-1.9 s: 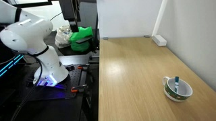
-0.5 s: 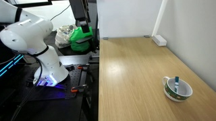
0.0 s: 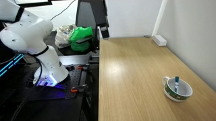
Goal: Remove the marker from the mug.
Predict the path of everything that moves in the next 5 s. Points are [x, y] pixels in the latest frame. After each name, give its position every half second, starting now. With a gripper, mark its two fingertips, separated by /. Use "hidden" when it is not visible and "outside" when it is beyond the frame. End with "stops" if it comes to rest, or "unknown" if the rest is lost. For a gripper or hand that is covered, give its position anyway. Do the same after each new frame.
gripper: [108, 37]/[107, 28] [120, 40]/[120, 32] [137, 44]/[134, 35] [152, 44]/[145, 33] [155, 41]/[145, 30] [156, 41]/[142, 33] [153, 43]/[136, 37] [153, 44]/[136, 39] [158, 50]/[140, 47] [163, 51]/[144, 48] [164, 49]/[145, 46]

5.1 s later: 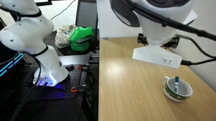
gripper: [165, 48]/[146, 45] [169, 49]/[149, 47] [174, 54]/[154, 51] [181, 59]/[161, 55] [183, 67]/[162, 62] [180, 70]/[161, 65] [179, 69]/[160, 65] [182, 71]/[162, 67] [181, 72]/[162, 68] [187, 76]/[167, 72] [189, 80]/[169, 77]

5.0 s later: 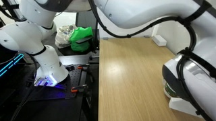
green and white marker: hidden [177, 86] [177, 86] [177, 86] [177, 86] [177, 86] [177, 86] [177, 86] [177, 86] [182, 85] [188, 84]
gripper: [189, 80]/[169, 77] [191, 83]/[172, 80] [189, 82]/[171, 79] [188, 83]/[173, 81] [186, 83]/[173, 81] [184, 84]/[172, 82] [182, 84]/[174, 83] [181, 84]/[174, 83] [179, 84]/[176, 84] [182, 84]/[179, 83] [191, 81]/[186, 80]

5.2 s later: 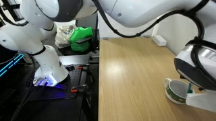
green and white marker: [190, 84] [189, 74] [181, 61] [164, 51] [149, 46] [136, 42] [131, 47] [127, 53] [123, 58] stops
gripper: [193, 79]/[189, 78] [193, 70]/[188, 69] [183, 57]/[178, 57] [165, 46]/[162, 47] [149, 42]/[146, 42] [136, 39]/[134, 39] [128, 38]/[126, 39] [129, 38]/[124, 39] [136, 37]/[126, 38] [147, 35]/[136, 34] [161, 32]/[149, 29]

